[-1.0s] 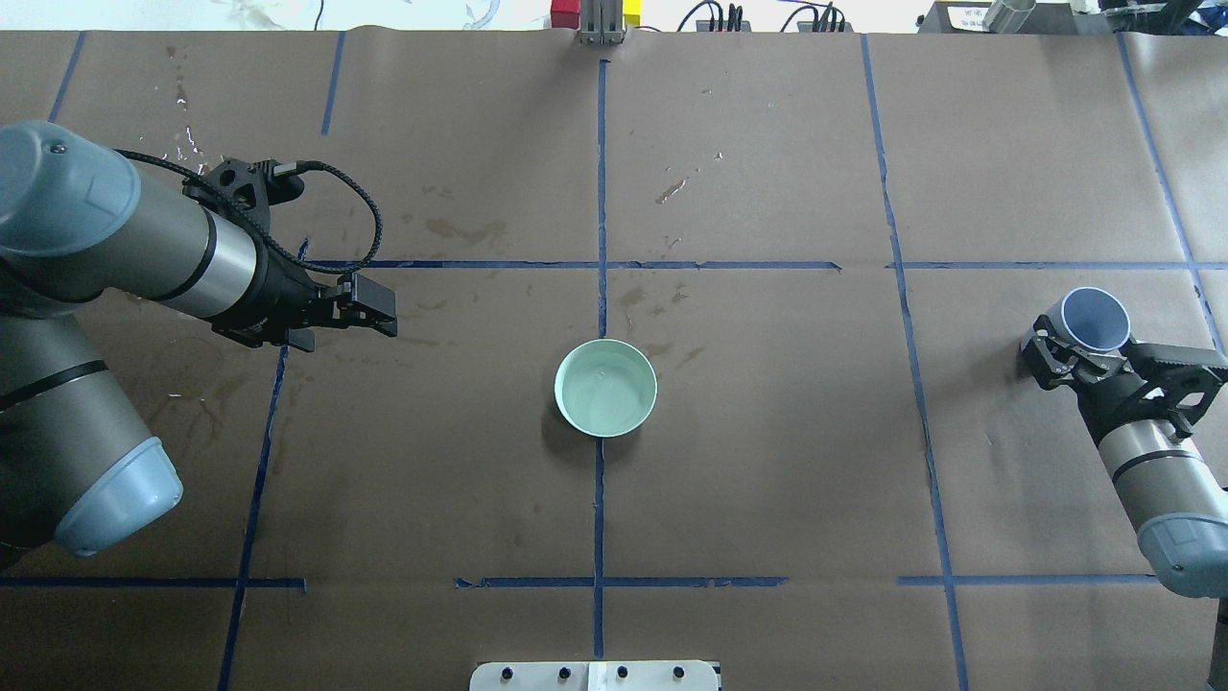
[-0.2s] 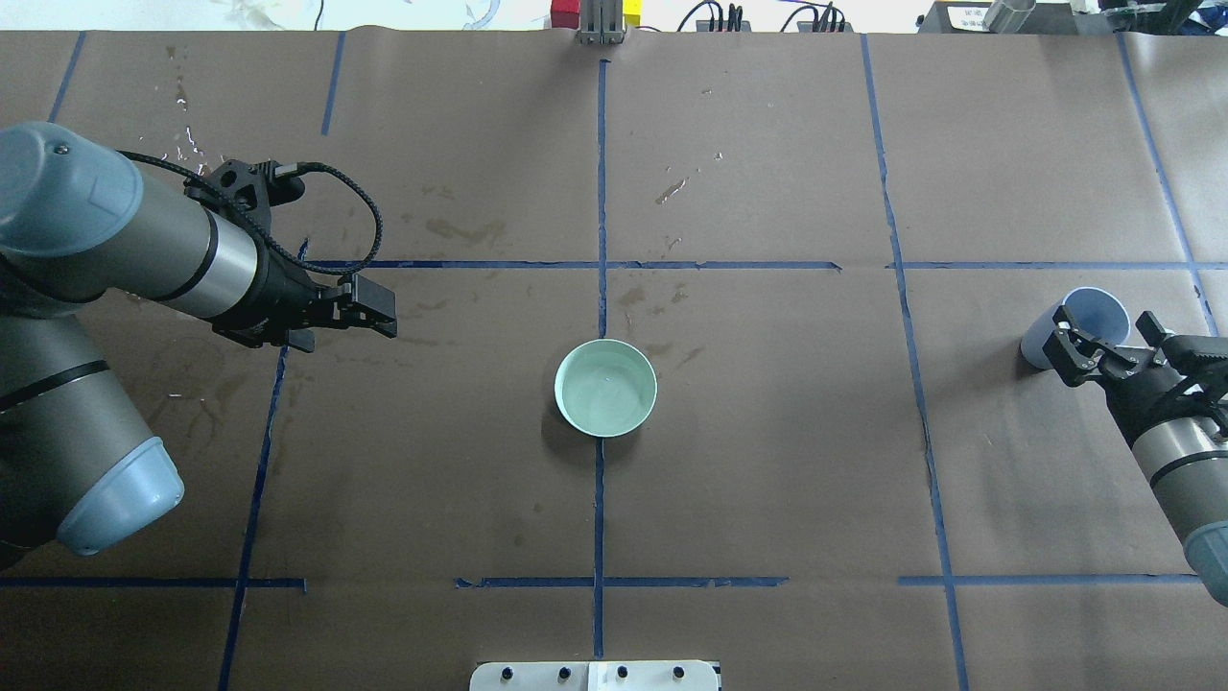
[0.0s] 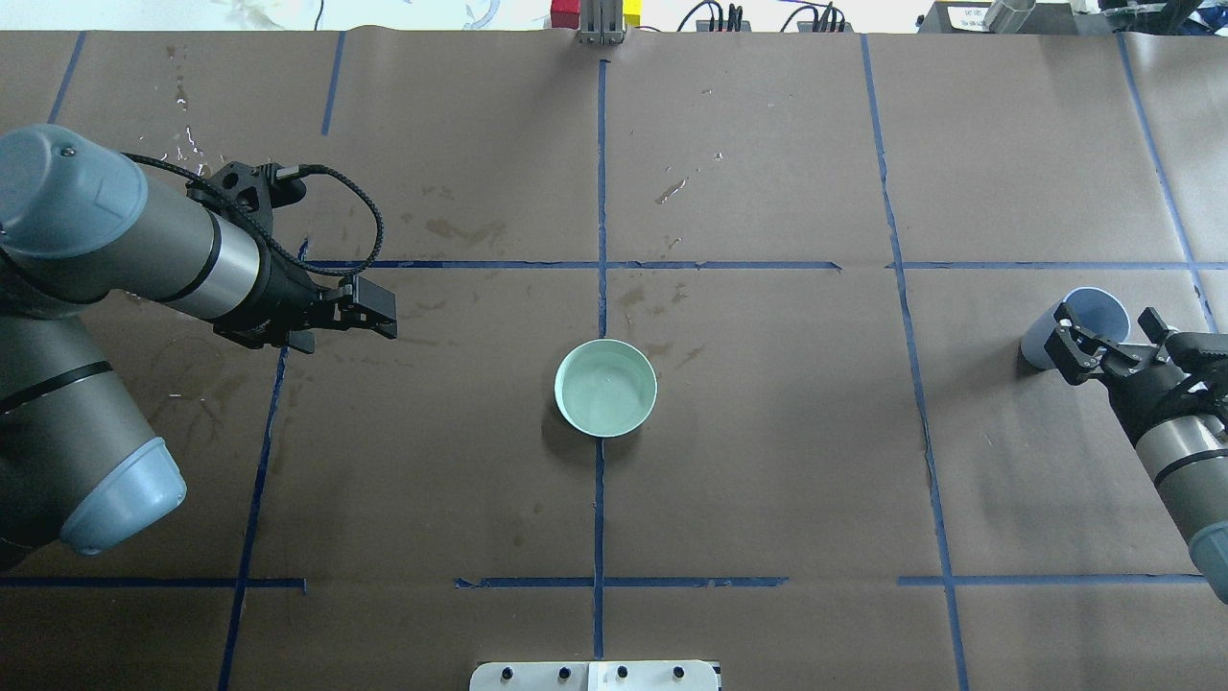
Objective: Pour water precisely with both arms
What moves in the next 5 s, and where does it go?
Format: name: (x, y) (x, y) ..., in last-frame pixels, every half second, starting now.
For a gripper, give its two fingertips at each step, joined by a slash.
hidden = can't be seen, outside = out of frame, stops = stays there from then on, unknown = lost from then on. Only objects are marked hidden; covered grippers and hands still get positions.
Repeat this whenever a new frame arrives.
light green bowl: (604, 388) (604, 388) (604, 388) (604, 388) (604, 388) (604, 388) (606, 388) (575, 362) (481, 341) (365, 336) (260, 336)
robot's left gripper: (315, 343)/(391, 330) (344, 347)/(421, 334) (432, 372)/(508, 359) (496, 399)/(569, 384) (520, 416)/(578, 404) (539, 415)/(576, 406) (553, 408)/(566, 405) (537, 370)/(539, 370) (436, 347)/(437, 347) (313, 333)/(315, 333) (202, 325)/(203, 325)
robot's right gripper: (1061, 309)/(1139, 314) (1072, 291)/(1153, 294) (1097, 263)/(1181, 260) (1143, 254)/(1226, 239) outside outside outside outside outside stops

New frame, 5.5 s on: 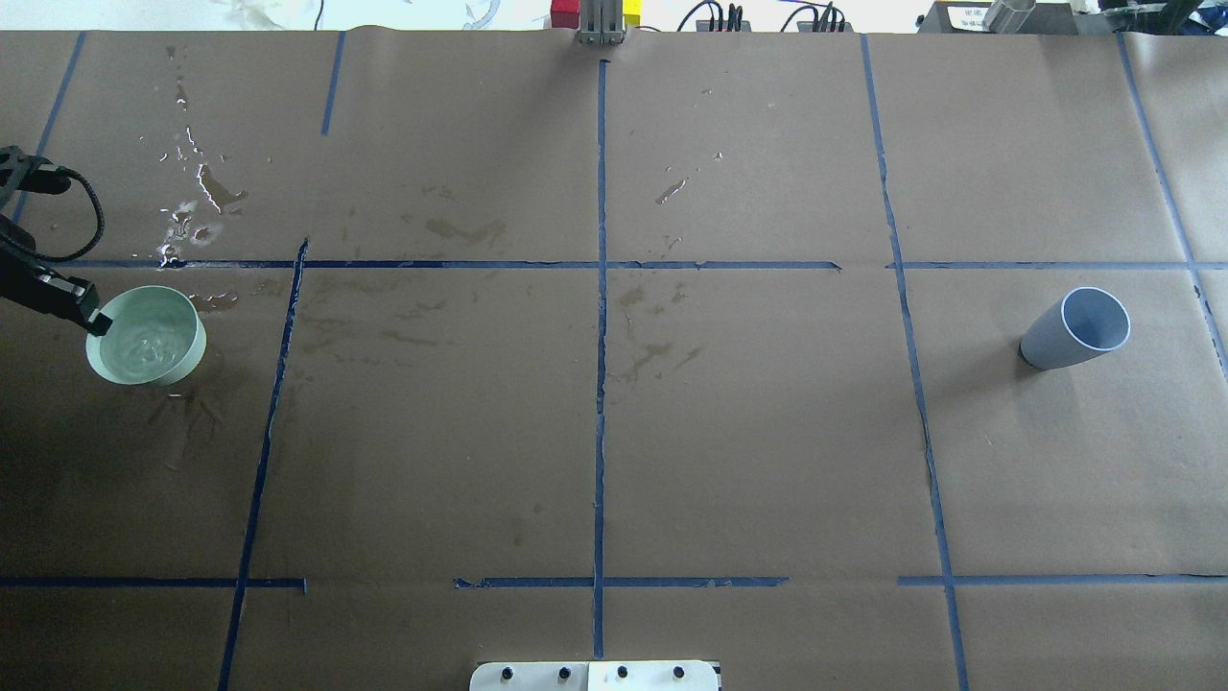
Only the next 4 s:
light green bowl: (146, 336) (127, 353) (121, 366) stops
robot's left gripper: (103, 326)/(105, 326) (83, 344)/(84, 345) (73, 354)/(75, 354) (56, 355)/(73, 358) outside/(35, 300) outside outside outside outside

